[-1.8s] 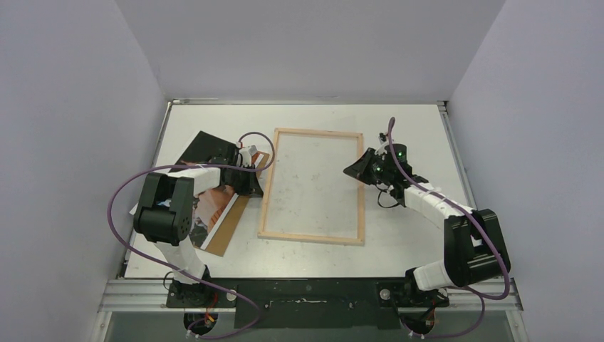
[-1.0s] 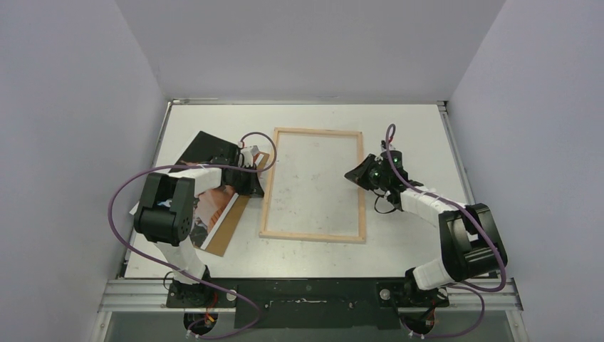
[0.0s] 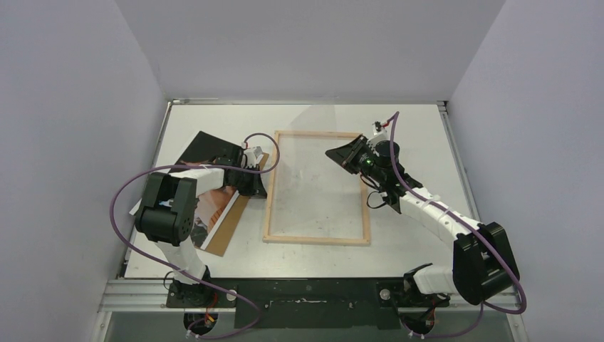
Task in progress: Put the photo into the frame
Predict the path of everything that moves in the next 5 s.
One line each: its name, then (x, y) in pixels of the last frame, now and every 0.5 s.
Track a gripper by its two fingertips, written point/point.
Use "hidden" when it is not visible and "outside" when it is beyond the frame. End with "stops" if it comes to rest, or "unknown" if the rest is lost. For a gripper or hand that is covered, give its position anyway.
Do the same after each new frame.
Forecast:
clear plastic pane: (306, 176) (307, 176) (311, 178) (317, 185) stops
robot's right gripper: (326, 153)/(327, 154) (330, 154)/(331, 155) (338, 163)/(340, 163) (331, 175)/(344, 181) (323, 178)/(348, 183) (327, 181)/(352, 182) stops

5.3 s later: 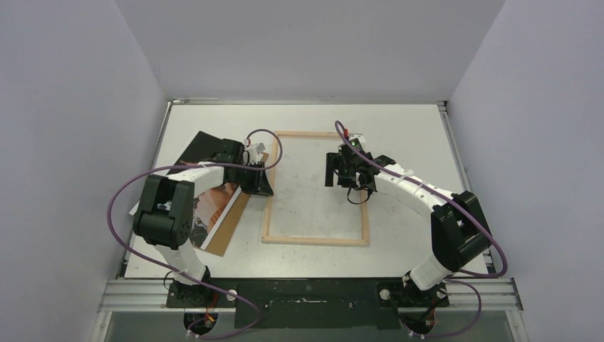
robot's left gripper: (270, 194)/(273, 194) (271, 192)/(273, 192) (265, 193)/(269, 193) (265, 197)/(271, 197) (267, 197)/(271, 197) (267, 197)/(271, 197) (267, 197)/(271, 197) (267, 197)/(272, 197) (263, 187)/(270, 186) (256, 187)/(263, 186) (256, 188)/(263, 187)
robot's right gripper: (328, 183)/(353, 184) (328, 183)/(353, 184) (327, 183)/(352, 184) (327, 183)/(352, 184) (329, 185)/(354, 186) (333, 185)/(359, 185) (338, 183)/(364, 183) (338, 175)/(364, 176) (329, 165)/(354, 168) (332, 165)/(357, 169) (333, 168)/(357, 173)

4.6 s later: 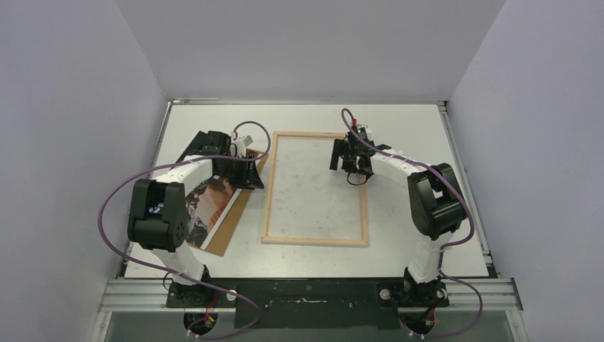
wooden picture frame: (316, 189) (316, 189) (316, 189) (316, 189) (316, 189) (319, 189) (330, 186) stops
clear plastic pane: (316, 189) (316, 189) (316, 189) (316, 189) (316, 189) (319, 189) (330, 186) stops
robot's left gripper: (256, 187)/(263, 187) (254, 186)/(262, 185) (208, 152)/(222, 152) (162, 168)/(176, 167) (148, 174)/(165, 175) (146, 178)/(168, 179) (157, 185)/(178, 187) (161, 188)/(182, 190) (146, 195)/(169, 197) (149, 204)/(170, 204) (150, 204)/(170, 204)
robot's right gripper: (333, 167)/(358, 171) (333, 169)/(358, 173) (334, 164)/(358, 167) (237, 180)/(263, 173) (233, 202)/(258, 193) (242, 197)/(267, 190) (253, 193)/(278, 187) (243, 191)/(269, 186) (230, 199)/(255, 194) (221, 198)/(244, 194) (217, 198)/(238, 196)

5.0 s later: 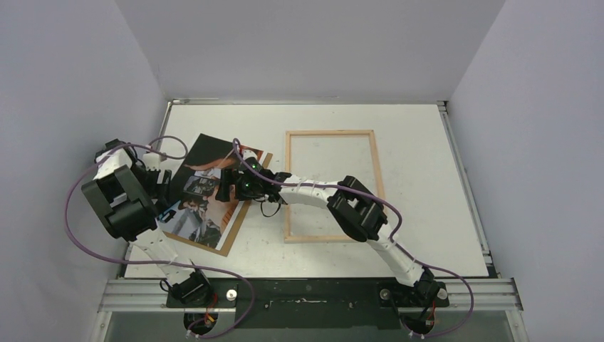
photo print with white back: (208, 191) (208, 191) (208, 191) (208, 191) (209, 188) (212, 183) (222, 175) (229, 170) (231, 167) (231, 168) (253, 134)
robot's left gripper: (150, 204)/(170, 204) (154, 203)/(171, 203) (153, 205)/(162, 206) (151, 204)/(155, 205) (151, 203)/(152, 203) (162, 153)/(163, 153) (192, 148)/(192, 148) (193, 141)/(194, 141) (194, 141)/(194, 141) (175, 131)/(190, 123) (145, 124)/(169, 110)
robot's right gripper: (217, 198)/(239, 196) (217, 197)/(238, 195) (218, 196)/(238, 195) (219, 194)/(239, 194) (222, 192)/(242, 192) (238, 165)/(263, 159) (224, 197)/(249, 178) (196, 214)/(222, 190) (210, 200)/(223, 189) (225, 179)/(227, 178) (311, 108)/(314, 109)

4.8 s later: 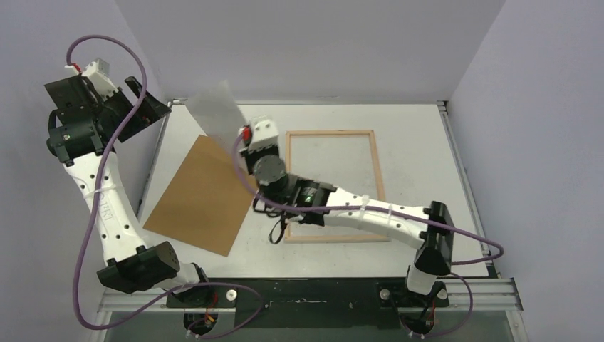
photo print with white back: (225, 128) (288, 142) (343, 157) (337, 169) (335, 176) (334, 184) stops
robot's left gripper: (147, 123)/(170, 109) (168, 138)/(191, 129) (196, 157)/(220, 154) (197, 156)/(221, 154) (200, 155)/(224, 154) (202, 156)/(226, 157) (205, 161)/(229, 164) (167, 179)/(186, 179) (146, 175)/(160, 177) (148, 186)/(161, 188) (159, 190)/(170, 192)
robot's right gripper: (253, 139)/(255, 138) (353, 136)/(354, 136) (372, 162)/(373, 163) (343, 182)/(348, 186) (315, 192)/(341, 205) (336, 159)/(363, 171) (327, 132)/(354, 138) (245, 170)/(273, 169) (239, 183)/(265, 187) (239, 188)/(264, 193) (240, 189)/(265, 194)

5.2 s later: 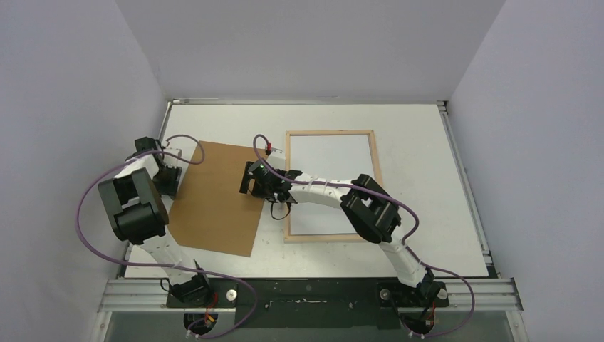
brown backing board: (220, 197) (226, 197) (232, 196) (234, 194) (242, 194) (250, 194) (256, 195) (256, 195) (256, 195) (253, 193) (248, 191)
robot's left gripper: (163, 196)/(174, 198) (168, 200)/(177, 201) (179, 195)/(188, 197) (183, 193)/(192, 195) (198, 189)/(207, 192) (202, 190)/(210, 192) stops
robot's right gripper: (242, 189)/(266, 194) (244, 188)/(268, 194) (253, 183)/(277, 189) (255, 178)/(279, 187) (272, 177)/(295, 187) (280, 183)/(302, 193) (286, 175)/(308, 185) (283, 177)/(304, 187) (282, 184)/(303, 193) (280, 184)/(299, 194) (280, 182)/(295, 190)

